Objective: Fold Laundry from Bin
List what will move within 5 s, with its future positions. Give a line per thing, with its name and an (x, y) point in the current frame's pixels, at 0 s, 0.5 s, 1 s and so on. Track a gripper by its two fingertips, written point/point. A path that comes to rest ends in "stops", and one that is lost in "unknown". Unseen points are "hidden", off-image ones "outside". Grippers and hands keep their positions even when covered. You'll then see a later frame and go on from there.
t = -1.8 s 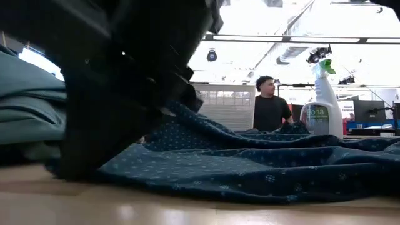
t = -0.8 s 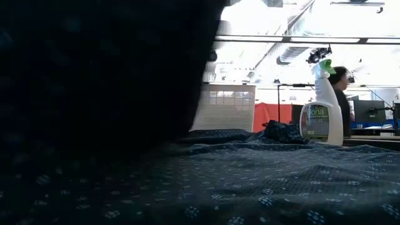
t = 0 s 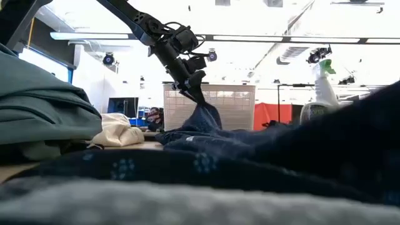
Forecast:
navy patterned shirt: (244, 164) (265, 167) (281, 169) (281, 169) (283, 168) (289, 167) (296, 166) (295, 150) (292, 130) (294, 120) (299, 117)
robot's left gripper: (201, 103)/(204, 103) (174, 89)/(176, 89) (156, 59)/(158, 58) (146, 72)/(147, 70) (167, 90)/(169, 88) (190, 124)/(193, 123) (207, 118)/(207, 118) (184, 60)/(184, 60) (170, 29)/(170, 29) (203, 65)/(203, 65) (196, 32)/(196, 32)

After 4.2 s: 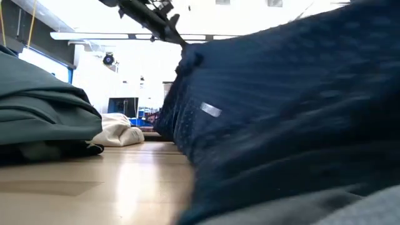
navy patterned shirt: (291, 122) (296, 119) (301, 116) (306, 112) (305, 127) (302, 154) stops
robot's left gripper: (184, 45)/(184, 45) (209, 60)/(209, 60) (184, 34)/(184, 34) (205, 60)/(205, 60) (221, 79)/(221, 79) (227, 93)/(227, 93) (201, 101)/(202, 101) (216, 105)/(219, 102) (224, 118)/(232, 115) (194, 108)/(195, 107) (166, 131)/(170, 129)

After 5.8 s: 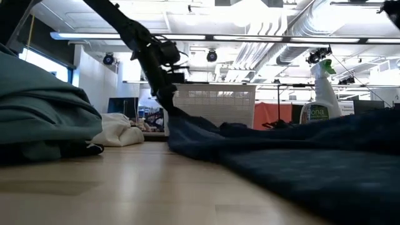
navy patterned shirt: (300, 156) (290, 162) (284, 166) (288, 167) (291, 167) (291, 167) (291, 167) (291, 166) (291, 158) (284, 164) (284, 166)
robot's left gripper: (173, 115)/(173, 115) (164, 114)/(165, 114) (162, 92)/(164, 91) (185, 81)/(184, 79) (192, 70)/(192, 67) (181, 69)/(181, 65) (185, 65)/(188, 61) (174, 79)/(175, 76) (162, 100)/(161, 99) (149, 83)/(149, 82) (145, 63)/(147, 60)
robot's right gripper: outside outside (339, 143)/(371, 159) outside (320, 75)/(334, 81) (274, 98)/(288, 107) (300, 131)/(300, 132) (295, 100)/(295, 100) (295, 53)/(295, 53) (206, 54)/(206, 54) (212, 82)/(213, 83)

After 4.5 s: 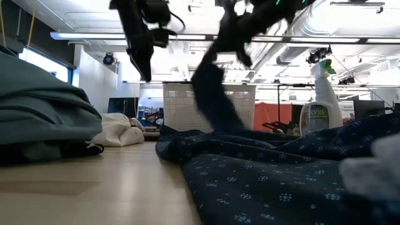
navy patterned shirt: (284, 164) (284, 166) (284, 166) (284, 164) (287, 164) (289, 166) (289, 166) (288, 162) (290, 157) (295, 157) (297, 156)
robot's left gripper: (149, 83)/(149, 82) (145, 63)/(147, 60) (150, 61)/(153, 58) (147, 68)/(150, 65) (148, 80)/(150, 77) (150, 79)/(152, 76) (150, 79)/(152, 76) (150, 79)/(153, 76) (150, 79)/(153, 76) (150, 79)/(153, 76) (160, 73)/(163, 69)
robot's right gripper: (206, 54)/(206, 54) (212, 82)/(213, 83) (229, 109)/(242, 117) (226, 119)/(227, 120) (238, 93)/(238, 94) (255, 102)/(267, 107) (253, 138)/(262, 139) (243, 116)/(244, 116) (222, 91)/(222, 91) (227, 85)/(231, 82) (251, 76)/(254, 82)

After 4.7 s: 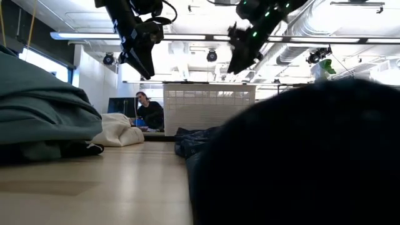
navy patterned shirt: (297, 156) (297, 156) (297, 156) (297, 156) (297, 153) (297, 156) (297, 156) (303, 150) (309, 144) (307, 149) (306, 154)
robot's left gripper: (150, 79)/(153, 76) (182, 73)/(185, 68) (198, 129)/(203, 126) (207, 132)/(208, 132) (232, 65)/(232, 65) (212, 105)/(212, 105) (211, 109)/(211, 109) (214, 109)/(214, 109) (221, 86)/(221, 86) (208, 100)/(208, 100) (203, 109)/(203, 109)
robot's right gripper: (228, 73)/(234, 74) (280, 75)/(284, 83) (344, 55)/(352, 66) (380, 57)/(381, 68) (366, 57)/(369, 68) outside outside outside outside outside outside

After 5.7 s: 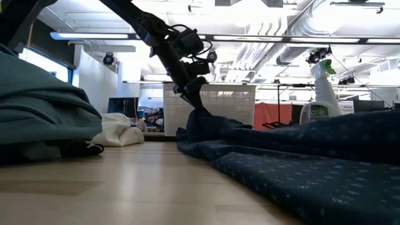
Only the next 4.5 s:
robot's left gripper: (202, 110)/(202, 110) (196, 111)/(196, 111) (204, 101)/(207, 97) (220, 122)/(223, 122) (218, 116)/(218, 116) (211, 120)/(212, 119) (222, 105)/(223, 103) (209, 130)/(210, 130) (232, 116)/(233, 116) (210, 134)/(210, 134)

